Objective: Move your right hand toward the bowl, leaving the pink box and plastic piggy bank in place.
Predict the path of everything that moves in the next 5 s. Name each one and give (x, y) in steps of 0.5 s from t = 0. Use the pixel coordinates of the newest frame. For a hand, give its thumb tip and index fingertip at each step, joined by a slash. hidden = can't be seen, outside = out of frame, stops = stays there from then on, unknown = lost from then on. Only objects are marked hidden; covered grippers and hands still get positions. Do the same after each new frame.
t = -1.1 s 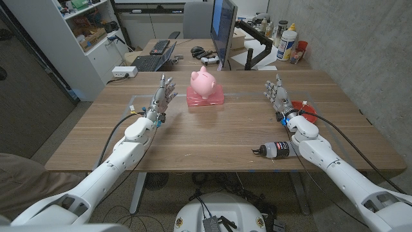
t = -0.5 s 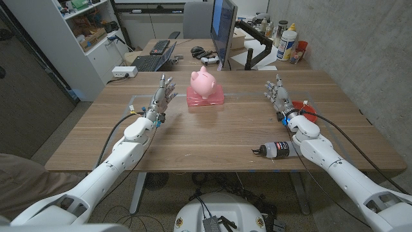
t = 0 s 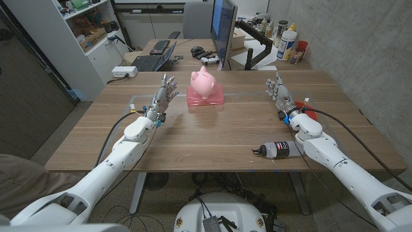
right robot hand: (277, 72)/(268, 79) (275, 71)/(268, 79) (274, 70)/(268, 78) (273, 70)/(268, 78) (272, 69)/(269, 77) (271, 69)/(270, 76) (271, 71)/(272, 77) (272, 74)/(273, 79) (272, 77)/(275, 81) (272, 80)/(278, 83) (273, 82)/(280, 84)

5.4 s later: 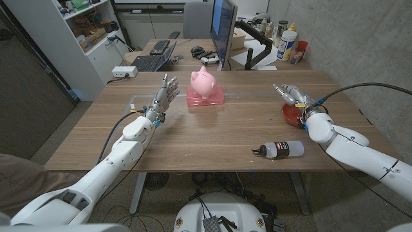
right robot hand: (273, 84)/(282, 86) (272, 90)/(281, 89) (273, 94)/(282, 91) (274, 97)/(283, 93) (275, 101)/(285, 96) (276, 105)/(287, 97) (276, 108)/(287, 99) (277, 113)/(287, 102) (280, 115)/(290, 103) (283, 116)/(294, 104) (283, 118)/(294, 106)

